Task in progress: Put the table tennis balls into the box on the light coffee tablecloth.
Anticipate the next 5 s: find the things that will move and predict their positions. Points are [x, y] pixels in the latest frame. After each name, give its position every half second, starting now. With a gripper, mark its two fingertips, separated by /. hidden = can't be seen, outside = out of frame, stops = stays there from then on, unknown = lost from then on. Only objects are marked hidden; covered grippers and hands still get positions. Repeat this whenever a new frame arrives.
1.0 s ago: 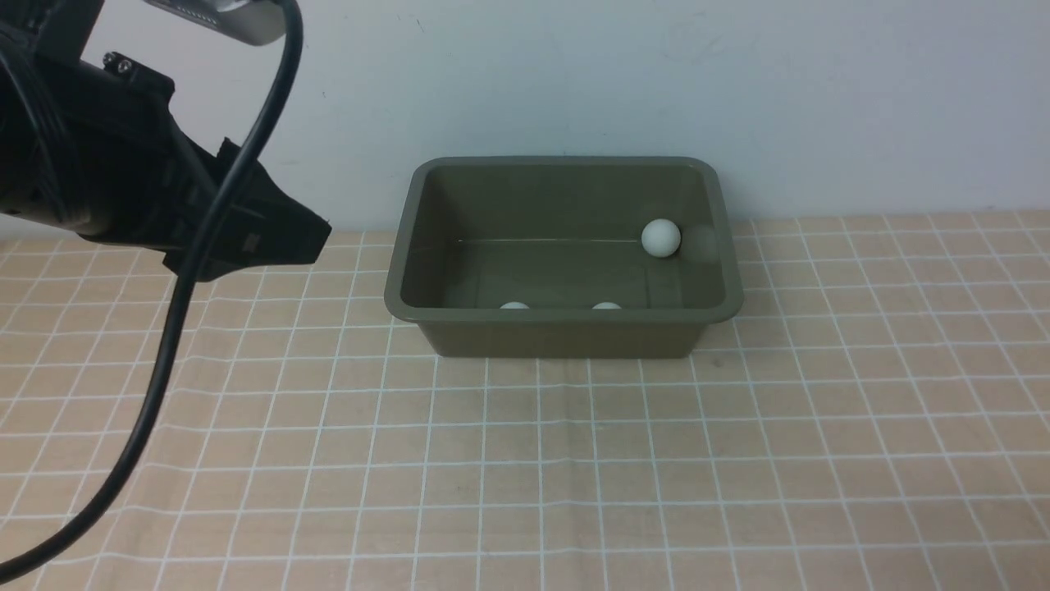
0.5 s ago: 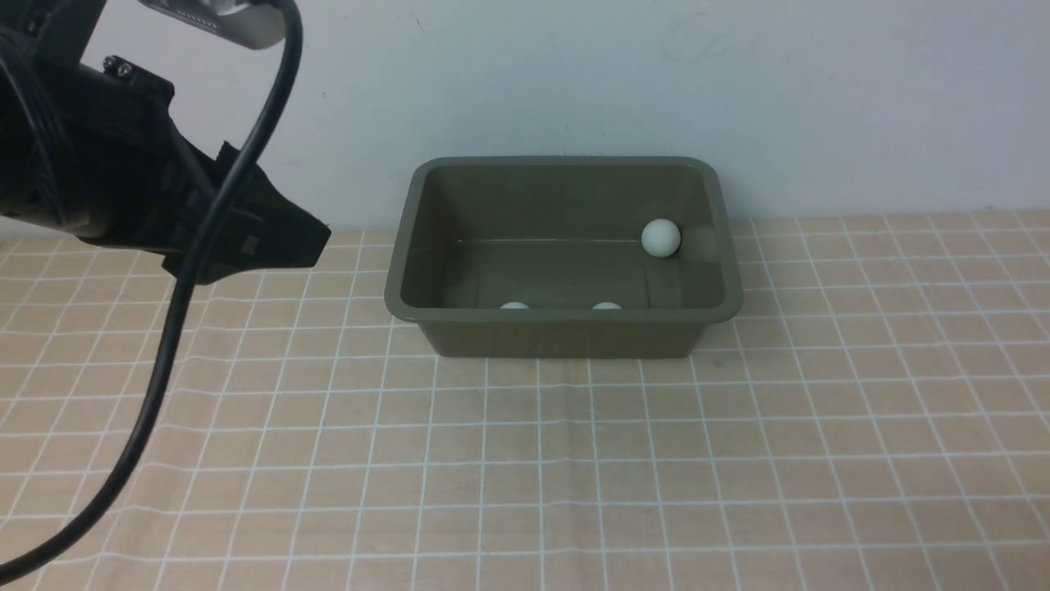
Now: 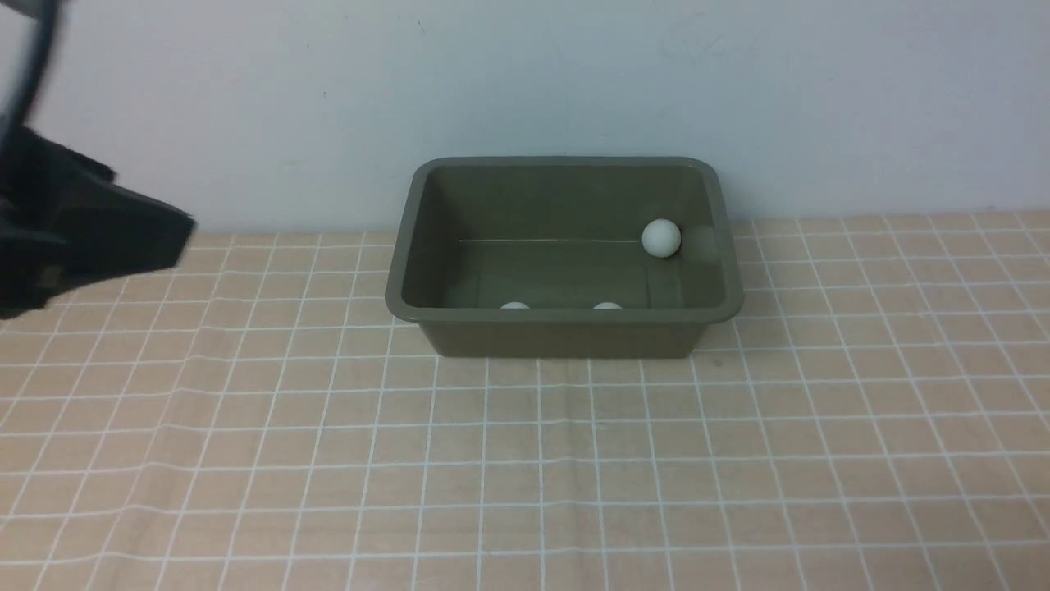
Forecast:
robot's left gripper: [100, 192]/[160, 229] outside outside/[46, 510] outside/[59, 538] outside/[24, 563] outside stops

